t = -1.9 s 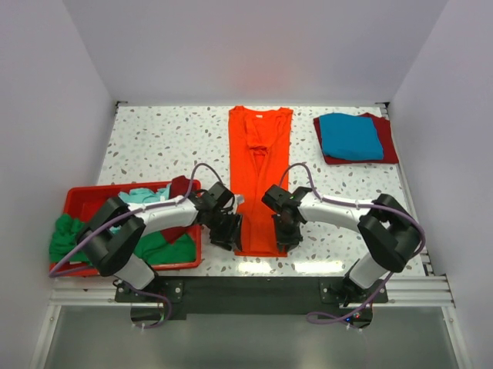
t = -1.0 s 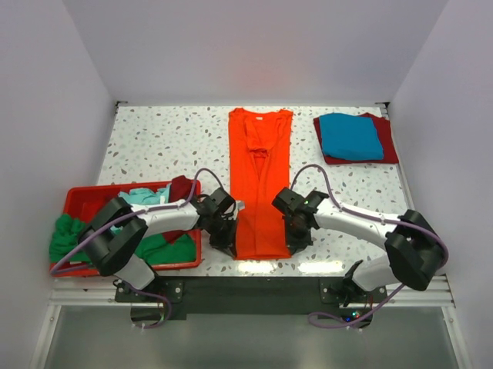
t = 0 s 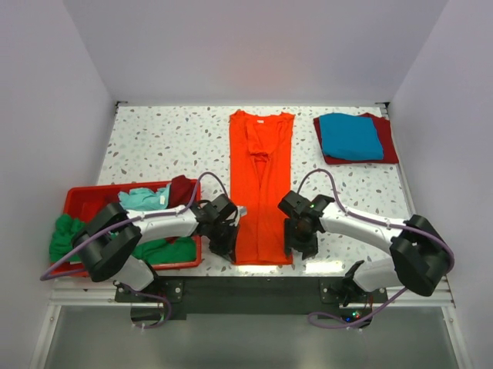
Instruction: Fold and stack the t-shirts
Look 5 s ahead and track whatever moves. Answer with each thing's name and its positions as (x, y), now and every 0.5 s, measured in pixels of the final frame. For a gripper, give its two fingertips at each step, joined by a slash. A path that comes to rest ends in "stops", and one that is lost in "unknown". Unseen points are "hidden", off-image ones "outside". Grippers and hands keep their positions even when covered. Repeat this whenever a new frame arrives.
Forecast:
orange t-shirt: (262, 187) (262, 187) (262, 185) (262, 183) (261, 171) (258, 163) (257, 159) stops
robot's left gripper: (235, 261)/(235, 261) (235, 262)/(235, 262) (234, 261)/(234, 261) (235, 246)/(235, 246) (231, 209)/(231, 209) (230, 184)/(230, 184) (236, 163)/(236, 163) (235, 160)/(235, 160) (223, 163)/(238, 160) (224, 175)/(239, 174) (225, 182)/(236, 181)
robot's right gripper: (287, 257)/(301, 258) (285, 260)/(296, 261) (289, 262)/(289, 262) (291, 254)/(291, 254) (285, 222)/(285, 222) (278, 187)/(278, 187) (281, 166)/(281, 166) (282, 163)/(282, 163) (276, 157)/(289, 159) (255, 164)/(268, 165) (252, 158)/(264, 160)

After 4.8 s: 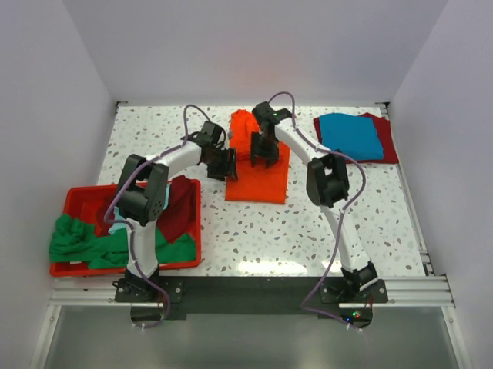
orange t-shirt: (258, 158) (257, 155) (257, 155) (257, 155) (257, 155) (257, 155) (257, 155) (257, 155) (258, 157) (261, 161) (264, 172)
robot's left gripper: (225, 180)/(237, 179) (224, 183)/(236, 182) (223, 187)/(235, 186) (223, 190)/(234, 190) (220, 195)/(231, 195) (220, 196)/(229, 196) (225, 198)/(230, 198) (227, 198)/(227, 198) (225, 199)/(225, 199) (228, 196)/(228, 196) (228, 200)/(228, 200)
robot's right gripper: (253, 165)/(265, 166) (258, 151)/(271, 154) (271, 167)/(284, 170) (273, 196)/(285, 198) (278, 201)/(284, 202) (278, 200)/(282, 201) (278, 200)/(282, 200) (281, 198)/(281, 198) (285, 199)/(285, 199) (293, 199)/(293, 199) (299, 206)/(300, 206)

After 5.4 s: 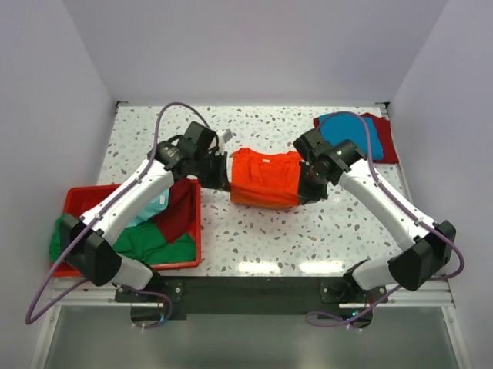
orange t-shirt: (267, 179) (267, 179) (267, 177) (267, 175) (266, 173) (266, 171) (266, 171) (266, 171) (266, 171) (268, 170) (272, 170)
robot's left gripper: (229, 190)/(229, 190) (233, 177)/(233, 177) (238, 157)/(238, 157) (239, 156)/(239, 156) (240, 153)/(240, 153) (220, 152)/(239, 149) (222, 173)/(241, 170) (227, 173)/(242, 171) (233, 175)/(240, 174) (237, 176)/(241, 175) (234, 172)/(248, 169)
robot's right gripper: (301, 202)/(302, 202) (302, 181)/(302, 181) (303, 161)/(303, 161) (301, 156)/(301, 156) (299, 151)/(300, 151) (286, 144)/(309, 147) (288, 160)/(309, 167) (285, 162)/(303, 170) (283, 160)/(299, 168) (273, 165)/(282, 169) (287, 166)/(287, 166)

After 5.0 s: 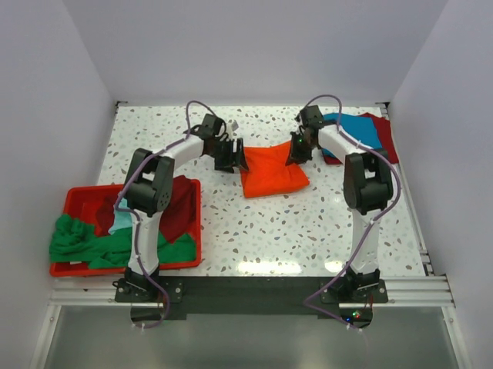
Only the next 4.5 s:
orange t-shirt: (273, 170) (298, 154) (313, 145) (326, 134) (333, 125) (340, 124) (345, 132) (348, 138) stops
robot's left gripper: (234, 172)/(248, 169) (233, 173)/(248, 170) (231, 176)/(246, 173) (231, 177)/(245, 175) (230, 178)/(244, 175) (229, 178)/(244, 176) (228, 179)/(242, 177) (224, 172)/(239, 170) (217, 135)/(237, 135) (178, 147)/(206, 145)
robot's right gripper: (289, 164)/(289, 164) (310, 139)/(310, 138) (326, 128)/(326, 127) (333, 117)/(333, 117) (341, 108)/(341, 108) (351, 107)/(351, 107) (356, 116)/(364, 116) (353, 126)/(380, 126) (331, 126)/(360, 129) (297, 163)/(325, 167)

